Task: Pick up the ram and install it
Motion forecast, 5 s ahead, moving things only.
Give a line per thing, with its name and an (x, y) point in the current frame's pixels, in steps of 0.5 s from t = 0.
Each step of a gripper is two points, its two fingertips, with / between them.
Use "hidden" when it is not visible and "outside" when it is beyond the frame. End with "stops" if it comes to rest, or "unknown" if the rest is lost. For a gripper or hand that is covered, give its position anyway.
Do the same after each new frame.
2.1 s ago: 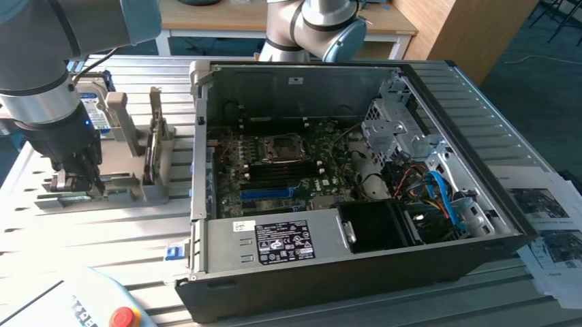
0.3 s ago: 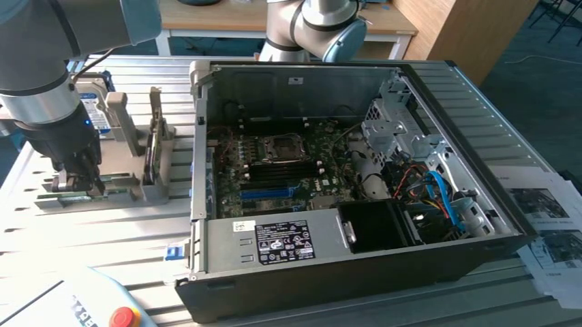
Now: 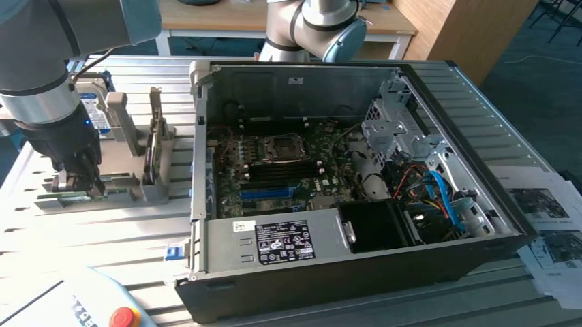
green RAM stick: (85, 196) (84, 196) (83, 194) (82, 193) (80, 191) (79, 189) (78, 187) (77, 185) (76, 183) (73, 181) (71, 179)
gripper: (97, 194)/(97, 195) (97, 193)/(97, 194) (96, 192)/(96, 193) (95, 191)/(95, 192) (95, 189)/(94, 190) (94, 187)/(93, 188) (93, 186)/(92, 187) (91, 184)/(91, 185) (90, 182)/(90, 183) (89, 179)/(88, 180) (87, 176)/(87, 178)

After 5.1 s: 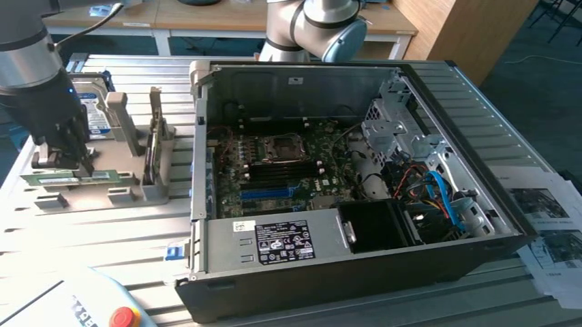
green RAM stick: (70, 178) (67, 174) (64, 170) (60, 165) (57, 159) (52, 153) (47, 147) (42, 142) (38, 137) (35, 133) (32, 128)
gripper: (87, 176)/(86, 177) (85, 172)/(84, 173) (82, 167)/(81, 168) (79, 162)/(78, 163) (76, 157)/(75, 158) (73, 152)/(72, 153) (70, 147)/(69, 148) (66, 141)/(66, 142) (64, 136)/(63, 137) (61, 131)/(60, 132) (58, 126)/(57, 127)

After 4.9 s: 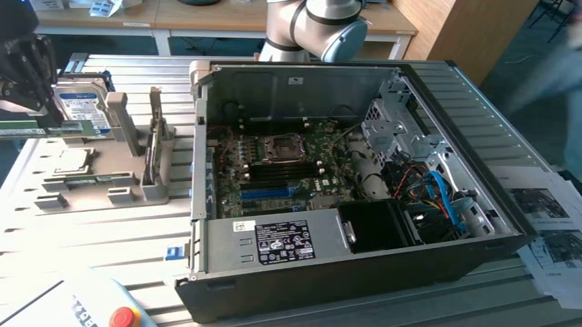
green RAM stick: (33, 129) (29, 123) (25, 118) (22, 114) (21, 111) (19, 108) (17, 105) stops
gripper: (58, 127)/(58, 128) (55, 122)/(55, 123) (52, 117)/(52, 118) (49, 112)/(49, 113) (48, 110)/(47, 111) (48, 109)/(47, 111) (45, 105)/(45, 106) stops

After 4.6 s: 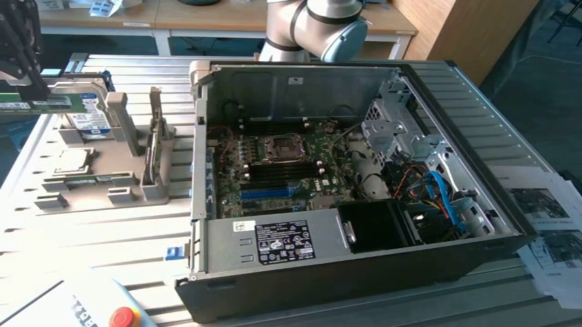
green RAM stick: (18, 104) (22, 104) (25, 104) (29, 104) (31, 104) (31, 104) (32, 104) (32, 104) (34, 104) (37, 104) (42, 105)
gripper: (44, 101)/(44, 102) (47, 101)/(46, 102) (51, 101)/(50, 102) (54, 101)/(54, 102) (56, 101)/(55, 102) (56, 101)/(55, 102) (56, 101)/(56, 102) (57, 101)/(57, 102) (58, 101)/(57, 102) (61, 102)/(61, 103) (66, 103)/(65, 104)

